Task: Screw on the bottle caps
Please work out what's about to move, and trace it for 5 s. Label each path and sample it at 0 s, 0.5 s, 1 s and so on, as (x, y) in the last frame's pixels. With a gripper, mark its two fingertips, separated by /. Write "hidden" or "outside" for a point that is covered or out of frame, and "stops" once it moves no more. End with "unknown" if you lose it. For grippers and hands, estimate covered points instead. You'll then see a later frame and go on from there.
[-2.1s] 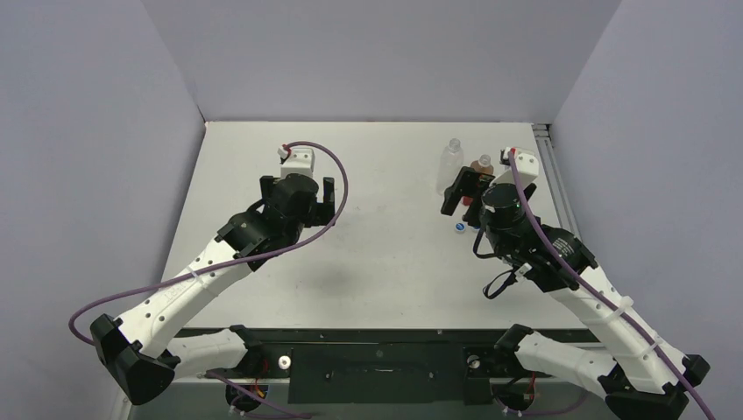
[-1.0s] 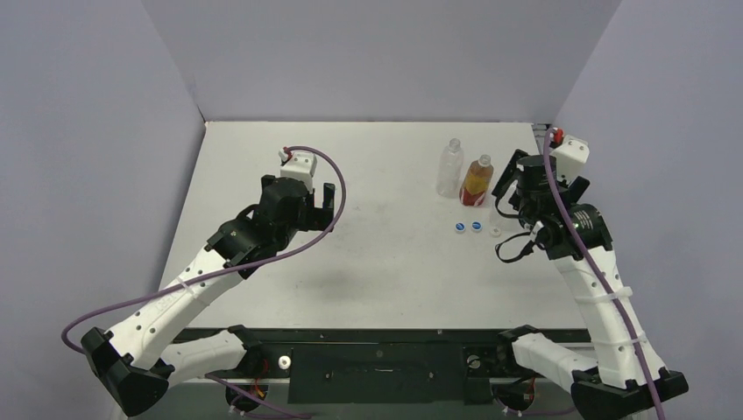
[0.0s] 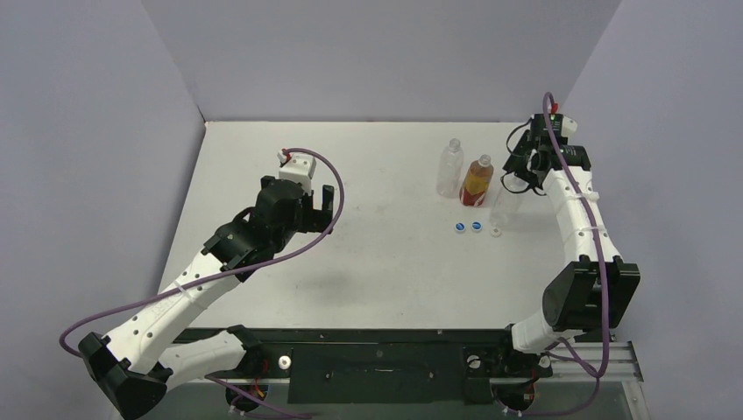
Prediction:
clear plastic bottle: (505, 204) (505, 204) (503, 206) (496, 214) (412, 221) (394, 227) (391, 226) (377, 225) (362, 228) (356, 234) (353, 237)
robot's left gripper: (293, 202)/(330, 208) (294, 202)/(330, 208) (304, 201)/(339, 209) (366, 184)/(393, 207) (396, 204)/(409, 241) (394, 209)/(408, 247) (396, 216)/(402, 231) (380, 215)/(388, 229) (355, 223)/(364, 237) (353, 232)/(361, 246) (352, 231)/(360, 245)
robot's right gripper: (513, 171)/(527, 180) (516, 174)/(525, 180) (519, 177)/(525, 180) (525, 177)/(531, 180) (427, 195)/(434, 195) (403, 201)/(409, 200) (399, 202)/(408, 201) (448, 177)/(480, 185) (475, 229)/(495, 237) (458, 223)/(469, 228) (453, 222)/(464, 227)

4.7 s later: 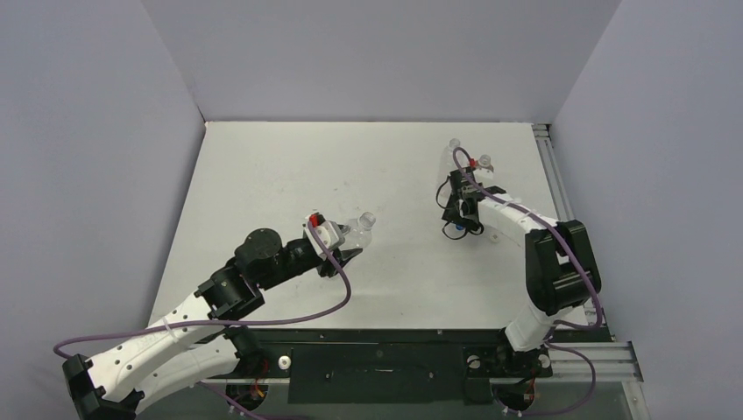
clear plastic bottle: (353, 237) (353, 237) (354, 237) (356, 237) (360, 239) (362, 243) (363, 247) (363, 251) (363, 254) stops
robot's left gripper: (352, 230)/(360, 245) (352, 231)/(360, 245) (352, 232)/(361, 246) (353, 232)/(361, 246) (357, 234)/(364, 248) (360, 240)/(366, 255) (361, 245)/(366, 260) (361, 246)/(366, 262) (362, 248)/(367, 263) (364, 251)/(368, 267) (366, 253)/(371, 268)
robot's right gripper: (453, 219)/(463, 224) (453, 222)/(463, 226) (454, 222)/(461, 225) (454, 222)/(460, 225) (447, 203)/(454, 205) (409, 209)/(414, 209) (384, 224)/(388, 223) (381, 234)/(386, 233) (379, 238)/(384, 237) stops

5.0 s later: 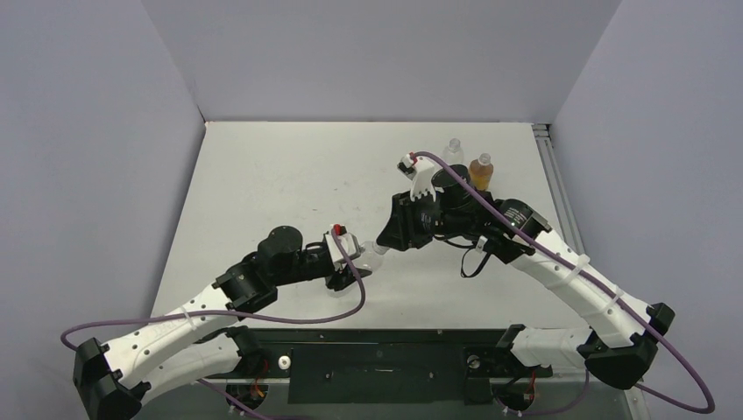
clear plastic bottle: (366, 259) (362, 238) (363, 224) (370, 221) (376, 224) (371, 244) (365, 264) (363, 267) (365, 269) (368, 244) (364, 229)
blue bottle cap: hidden hidden hidden (385, 198) (393, 206) (388, 222) (384, 237) (382, 240) (384, 242) hidden hidden
robot's left gripper: (366, 253)/(371, 267) (359, 233)/(367, 246) (353, 221)/(364, 233) (365, 212)/(376, 224) (374, 217)/(383, 230) (374, 232)/(381, 248) (375, 250)/(378, 267) (375, 252)/(378, 269) (376, 255)/(379, 271) (370, 237)/(377, 251) (360, 213)/(371, 224)
robot's right gripper: (379, 241)/(385, 238) (372, 219)/(378, 219) (370, 204)/(377, 207) (364, 197)/(383, 204) (373, 189)/(403, 196) (393, 216)/(412, 206) (384, 247)/(395, 234) (379, 248)/(386, 240) (383, 248)/(388, 242) (377, 227)/(384, 224) (371, 199)/(379, 200)

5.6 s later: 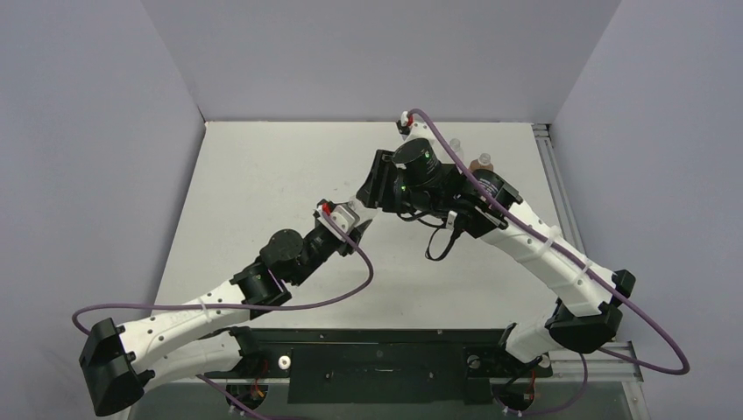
clear plastic bottle: (359, 212) (365, 217) (369, 223) (369, 227) (367, 231) (368, 234) (367, 245) (369, 252) (371, 244) (370, 229) (370, 217)
robot's left gripper: (357, 205)/(369, 216) (365, 210)/(376, 223) (368, 214)/(378, 226) (370, 222)/(379, 235) (371, 224)/(380, 237) (371, 226)/(380, 239) (370, 238)/(377, 253) (371, 245)/(376, 261) (374, 237)/(380, 251) (371, 222)/(380, 236) (370, 212)/(380, 224)
robot's right gripper: (359, 195)/(372, 198) (359, 204)/(379, 206) (366, 200)/(397, 201) (383, 205)/(402, 203) (376, 210)/(393, 206) (378, 212)/(387, 210) (379, 230)/(387, 226) (382, 241)/(389, 238) (383, 229)/(391, 226) (380, 211)/(388, 210) (375, 197)/(384, 198)

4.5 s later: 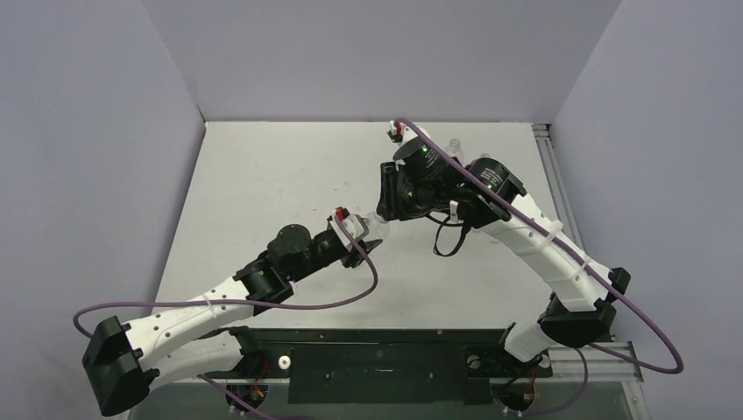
clear plastic bottle: (370, 229) (370, 217) (373, 218) (374, 220) (376, 220) (378, 225) (375, 257) (373, 274) (371, 276) (371, 275) (370, 263)
blue bottle cap: hidden hidden hidden hidden (387, 196) (388, 201) (392, 224) (392, 237) (391, 238) (391, 238) hidden
robot's left gripper: (371, 222)/(380, 236) (370, 212)/(380, 224) (373, 213)/(383, 225) (373, 215)/(383, 227) (379, 211)/(389, 224) (379, 215)/(387, 228) (385, 244)/(387, 259) (386, 258)/(385, 273) stops
robot's right gripper: (380, 211)/(388, 210) (375, 197)/(384, 198) (378, 198)/(386, 199) (380, 202)/(388, 202) (362, 207)/(393, 207) (390, 204)/(419, 197) (388, 229)/(404, 212) (385, 249)/(398, 229) (386, 248)/(394, 235) (389, 244)/(394, 237) (386, 248)/(390, 241)

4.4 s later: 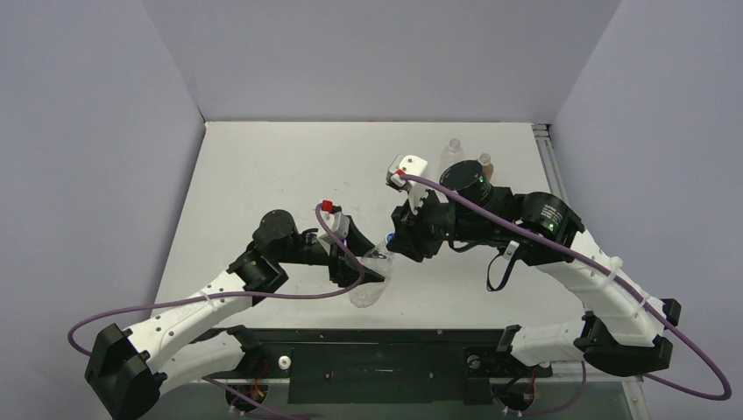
clear plastic bottle: (371, 276) (371, 265) (370, 253) (368, 235) (366, 212) (366, 200) (366, 197) (366, 198) (366, 199) (367, 214) (369, 233)
robot's left gripper: (386, 259)/(385, 274) (383, 260)/(382, 275) (382, 251)/(383, 267) (372, 222)/(381, 236) (365, 206)/(377, 215) (362, 194)/(375, 203) (366, 191)/(379, 199) (367, 196)/(379, 205) (371, 194)/(383, 205) (373, 191)/(384, 202) (383, 209)/(391, 222)
robot's right gripper: (389, 245)/(394, 237) (386, 247)/(390, 241) (383, 241)/(388, 235) (374, 209)/(381, 206) (372, 188)/(379, 188) (368, 175)/(376, 176) (370, 171)/(379, 172) (371, 177)/(381, 178) (359, 186)/(383, 186) (366, 190)/(397, 190) (387, 198)/(412, 187)

